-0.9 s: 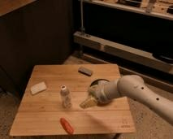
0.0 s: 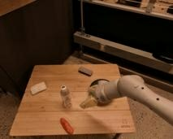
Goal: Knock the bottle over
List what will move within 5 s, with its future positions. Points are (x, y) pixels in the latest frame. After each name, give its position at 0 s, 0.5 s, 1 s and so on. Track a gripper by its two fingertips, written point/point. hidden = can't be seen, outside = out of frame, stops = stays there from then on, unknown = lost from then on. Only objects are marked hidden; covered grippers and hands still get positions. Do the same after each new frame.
robot's right gripper: (88, 90)/(82, 107) (88, 90)/(82, 107) (85, 91)/(80, 102) (80, 90)/(77, 95) (73, 89)/(71, 93) (69, 88)/(67, 92) (67, 87)/(65, 91) (66, 86)/(64, 90) (64, 85)/(61, 89) (62, 85)/(59, 89) (60, 84)/(58, 88)

